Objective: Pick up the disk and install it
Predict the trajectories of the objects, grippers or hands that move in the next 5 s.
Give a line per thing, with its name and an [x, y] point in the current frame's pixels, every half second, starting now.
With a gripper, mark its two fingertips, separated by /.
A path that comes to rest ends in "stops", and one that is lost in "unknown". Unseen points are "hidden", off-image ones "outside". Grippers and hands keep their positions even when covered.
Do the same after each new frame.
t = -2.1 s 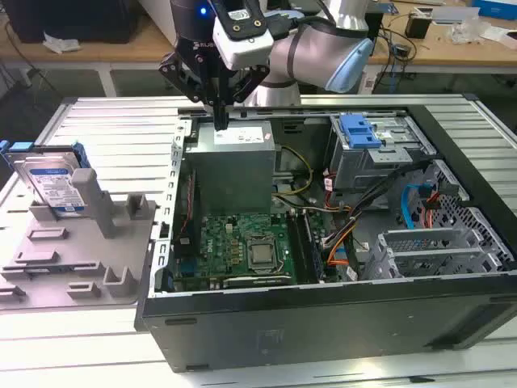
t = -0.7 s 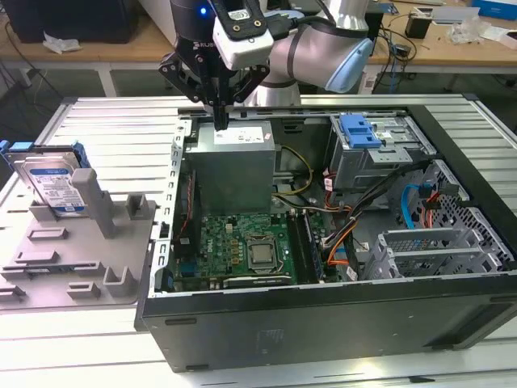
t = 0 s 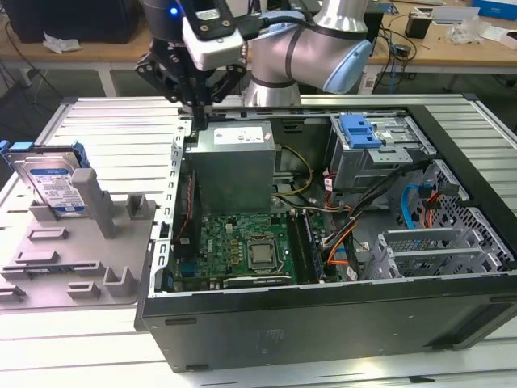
gripper: [204, 130]/[204, 130] [186, 130]/[185, 130] [169, 131]/[168, 131] [151, 130]/[150, 130] [137, 128]/[137, 128] [123, 126]/[123, 126] [107, 124]/[106, 124] [92, 123]/[91, 123] [77, 122]/[76, 122] [59, 121]/[59, 121] [43, 120]/[43, 120]

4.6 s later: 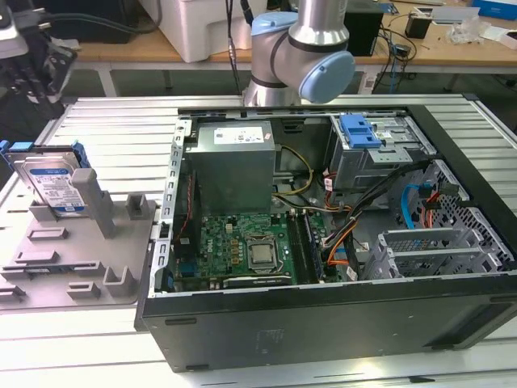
gripper: [56, 121]/[56, 121] [38, 120]/[38, 120] [36, 120]/[36, 120] [36, 120]/[35, 120] [35, 120]/[35, 120] [35, 119]/[34, 119] [37, 119]/[37, 119] [33, 120]/[33, 120] stops

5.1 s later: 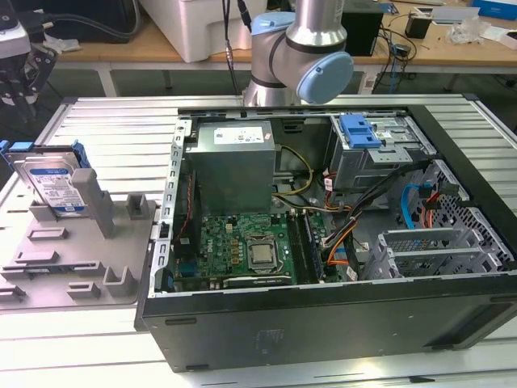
gripper: [31, 123]/[30, 123] [37, 122]/[21, 125] [38, 122]/[16, 126] [41, 121]/[9, 127] [40, 121]/[9, 129] [40, 121]/[9, 131] [39, 121]/[10, 132] [38, 121]/[11, 134] [37, 122]/[12, 135] [36, 122]/[13, 136] [35, 123]/[16, 138]

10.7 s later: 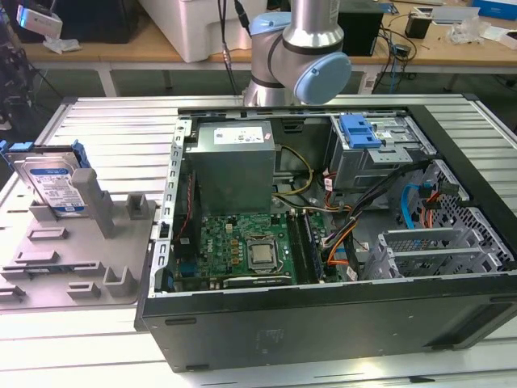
gripper: [29, 132]/[17, 148] [23, 134]/[11, 150] [24, 136]/[12, 152] [26, 138]/[14, 154] [27, 141]/[16, 157] [29, 144]/[18, 160] [29, 146]/[17, 162] [29, 147]/[18, 163] stops

